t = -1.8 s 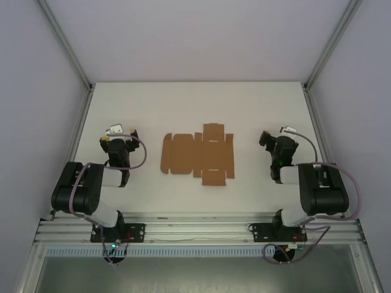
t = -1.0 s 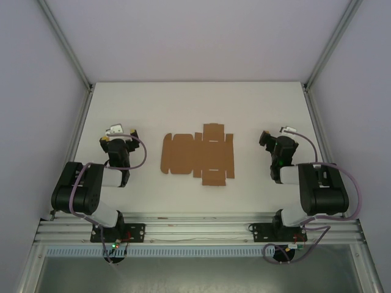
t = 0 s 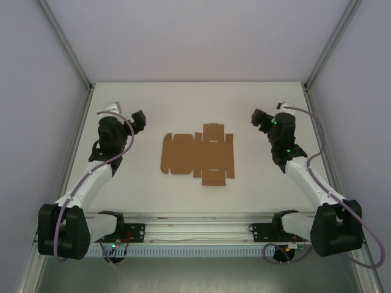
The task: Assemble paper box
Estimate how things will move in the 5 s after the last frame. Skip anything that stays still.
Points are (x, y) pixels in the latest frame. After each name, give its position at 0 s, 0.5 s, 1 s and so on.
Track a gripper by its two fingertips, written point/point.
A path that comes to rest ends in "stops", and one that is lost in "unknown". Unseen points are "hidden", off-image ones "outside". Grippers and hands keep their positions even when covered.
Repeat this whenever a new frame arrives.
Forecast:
brown cardboard box: (199, 154) (199, 154) (199, 152) (198, 150) (196, 140) (200, 119) (199, 115) (198, 115) (200, 140) (201, 155) (202, 162)
robot's left gripper: (121, 117)/(142, 112) (152, 147)/(170, 143) (162, 147)/(174, 143) (175, 143)/(183, 141) (178, 138)/(179, 138) (176, 117)/(176, 117) (171, 118)/(171, 118) (169, 116)/(169, 116) (149, 129)/(165, 126) (149, 141)/(167, 136) (170, 131)/(184, 126)
robot's right gripper: (254, 112)/(273, 113) (224, 151)/(230, 151) (224, 151)/(226, 151) (222, 149)/(225, 149) (222, 148)/(231, 149) (237, 131)/(248, 129) (232, 125)/(236, 122) (235, 127)/(235, 127) (226, 138)/(226, 138) (220, 138)/(220, 138) (212, 139)/(212, 139)

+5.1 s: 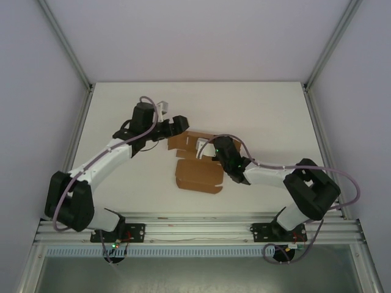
robot's left gripper: (177, 129)/(190, 125) (192, 132)/(200, 130) (197, 130)/(202, 128) (155, 145)/(172, 140) (158, 150)/(173, 147) (156, 148)/(170, 145) (168, 150)/(177, 149) (178, 151)/(185, 151) (171, 145)/(184, 145) (148, 142)/(165, 137) (153, 145)/(169, 141)

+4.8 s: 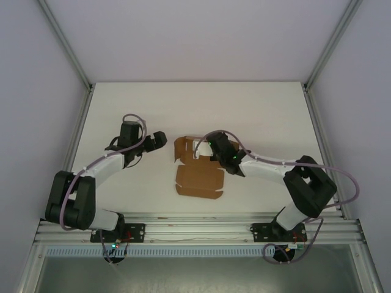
brown cardboard box: (202, 165) (201, 162) (201, 160) (201, 159) (200, 159) (201, 162) (205, 167) (209, 171) (207, 172) stops
robot's left gripper: (149, 143)/(166, 138) (161, 142)/(173, 140) (174, 145)/(183, 147) (180, 145)/(187, 147) (186, 142)/(188, 143) (190, 141)/(190, 141) (198, 150)/(198, 150) (200, 151)/(201, 152) (198, 152)/(201, 154) (197, 151)/(197, 151) (196, 151)/(197, 151)
robot's right gripper: (208, 140)/(208, 139) (203, 131)/(203, 131) (204, 135)/(204, 135) (205, 137)/(205, 137) (206, 138)/(206, 138) (204, 151)/(211, 131) (210, 125)/(229, 112) (202, 142)/(217, 131) (198, 144)/(211, 132) (198, 144)/(212, 132) (202, 150)/(218, 142)

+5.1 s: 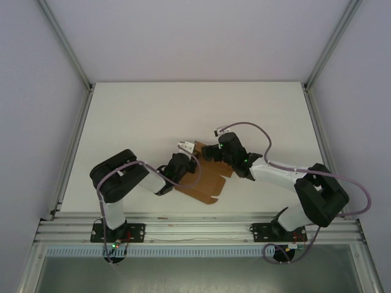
brown cardboard box: (205, 172) (205, 172) (204, 171) (204, 171) (206, 170) (206, 169) (206, 168) (204, 163) (202, 163) stops
robot's left gripper: (193, 151)/(198, 153) (194, 147)/(198, 148) (195, 148)/(195, 148) (190, 148)/(200, 153) (197, 147)/(198, 147) (195, 144)/(195, 144) (192, 148)/(193, 148) (186, 143)/(187, 143) (180, 146)/(181, 146) stops
robot's right gripper: (202, 150)/(218, 142) (202, 150)/(218, 142) (203, 151)/(220, 144) (212, 152)/(231, 146) (228, 155)/(250, 152) (230, 158)/(252, 155) (220, 150)/(240, 146) (230, 152)/(251, 151) (227, 160)/(247, 159) (212, 157)/(230, 152) (211, 158)/(230, 151)

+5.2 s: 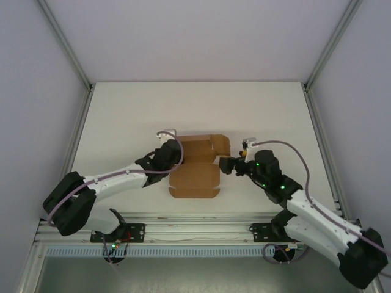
brown cardboard box: (197, 165) (196, 169) (194, 170) (193, 173) (198, 170) (203, 167) (208, 165) (208, 165) (205, 166) (195, 171) (191, 170)
robot's left gripper: (179, 146)/(179, 146) (181, 148)/(181, 148) (182, 149)/(182, 149) (182, 151)/(183, 152) (184, 151)/(184, 151) (186, 150)/(186, 150) (190, 150)/(190, 150) (186, 151)/(187, 151) (189, 149)/(189, 149) (193, 152)/(193, 152) (204, 158)/(204, 158)
robot's right gripper: (218, 161)/(234, 151) (232, 152)/(242, 149) (221, 160)/(225, 155) (214, 162)/(218, 157) (209, 158)/(214, 154) (214, 149)/(214, 149) (220, 148)/(220, 148) (211, 151)/(217, 149) (205, 144)/(226, 139) (229, 150)/(251, 149) (238, 163)/(260, 165)

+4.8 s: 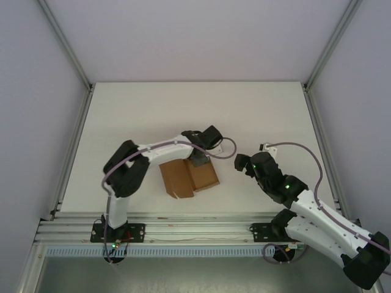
brown cardboard box: (189, 174) (193, 165) (194, 172) (194, 172) (191, 176) (191, 167) (193, 161) (195, 156) (197, 151) stops
robot's left gripper: (201, 155)/(201, 156) (205, 154)/(206, 159) (206, 144)/(209, 164) (198, 123)/(210, 144) (133, 151)/(156, 150) (130, 150)/(153, 147) (129, 149)/(152, 145) (147, 143)/(169, 143) (167, 129)/(186, 137) (176, 133)/(185, 140) (180, 139)/(181, 139)
robot's right gripper: (236, 159)/(257, 160) (240, 164)/(262, 166) (239, 164)/(261, 164) (221, 165)/(240, 156) (200, 163)/(203, 146) (198, 161)/(199, 156) (212, 157)/(213, 156) (205, 158)/(219, 155) (206, 140)/(221, 124) (208, 139)/(210, 132) (210, 138)/(210, 138)

